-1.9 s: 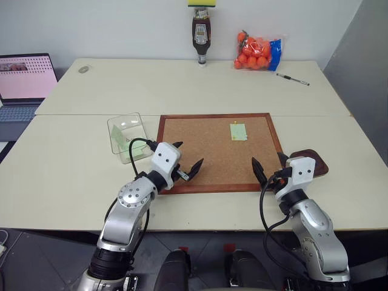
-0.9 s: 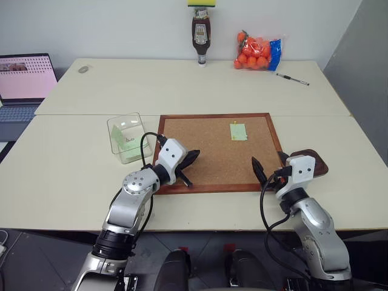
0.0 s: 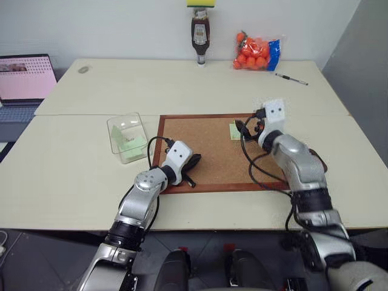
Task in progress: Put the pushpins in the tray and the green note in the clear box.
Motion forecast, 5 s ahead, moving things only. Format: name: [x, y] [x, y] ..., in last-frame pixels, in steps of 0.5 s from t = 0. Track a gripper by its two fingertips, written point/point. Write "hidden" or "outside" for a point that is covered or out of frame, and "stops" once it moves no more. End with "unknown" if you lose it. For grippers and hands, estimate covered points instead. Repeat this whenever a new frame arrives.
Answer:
yellow pushpin: [235, 122] hidden hidden hidden hidden hidden hidden hidden hidden [313, 158] [313, 158]
left gripper: [201, 155]/[201, 156] [202, 156]/[202, 157] [202, 157]/[203, 159] [202, 158]/[203, 159] [204, 161]/[205, 163] [206, 165]/[207, 167] [208, 167]/[209, 169] [209, 165]/[209, 166] stops
right gripper: [235, 120]/[255, 115] [229, 122]/[245, 119] [232, 122]/[239, 121] [234, 122]/[238, 121] [246, 122]/[249, 121] [261, 123]/[263, 122] [285, 135]/[287, 135] [300, 155]/[303, 154] [290, 146]/[304, 145] [256, 137]/[269, 135] [243, 135]/[249, 133]

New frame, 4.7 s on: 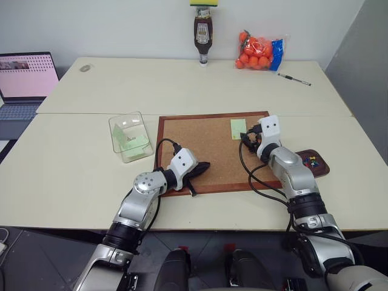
left gripper: [210, 162]/[210, 164] [210, 162]/[211, 164] [211, 163]/[211, 165] [211, 163]/[211, 165] [211, 164]/[212, 166] [214, 165]/[215, 167] [214, 165]/[215, 167] [214, 164]/[214, 166] [214, 164]/[214, 165] [213, 159]/[216, 161] [211, 147]/[220, 149]
right gripper: [241, 134]/[252, 132] [244, 135]/[249, 133] [246, 133]/[250, 132] [262, 135]/[265, 135] [299, 150]/[303, 149] [298, 155]/[307, 153] [277, 145]/[293, 142] [232, 139]/[244, 135] [232, 138]/[237, 136] [232, 138]/[235, 137] [231, 139]/[234, 137]

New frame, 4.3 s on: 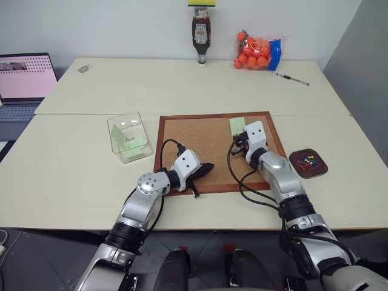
green paper note: [238, 128] [237, 128] [235, 129] [231, 130] [226, 132] [227, 131] [222, 134] [227, 144] [230, 144] hidden hidden
yellow pushpin: [234, 138] [233, 138] [232, 139] [228, 141] [223, 143] [224, 140] [229, 126] [283, 137] hidden hidden hidden
left gripper: [213, 164]/[214, 165] [212, 152]/[218, 154] [211, 140]/[222, 142] [216, 132]/[229, 131] [229, 128]/[233, 127] [228, 130]/[229, 131] [223, 132]/[224, 133] [227, 142]/[228, 143] [230, 142]/[232, 144] [197, 136]/[200, 137] [154, 129]/[159, 129]
right gripper: [233, 138]/[236, 136] [231, 138]/[234, 137] [230, 139]/[233, 137] [226, 142]/[229, 140] [222, 145]/[225, 142] [222, 141]/[225, 138] [227, 127]/[230, 125] [281, 137]/[284, 135] [299, 155]/[304, 153] [268, 151]/[274, 146] [228, 142]/[235, 133]

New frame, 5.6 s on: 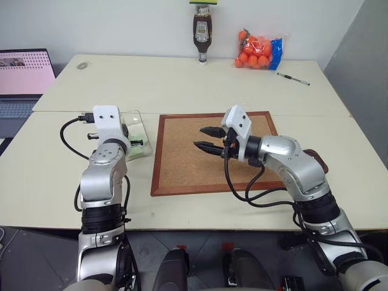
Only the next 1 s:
left gripper: [115, 124]/[124, 124] [95, 118]/[130, 110] [173, 133]/[192, 141]
right gripper: [193, 142]/[199, 130] [194, 145]/[200, 132] [250, 139]/[263, 135]

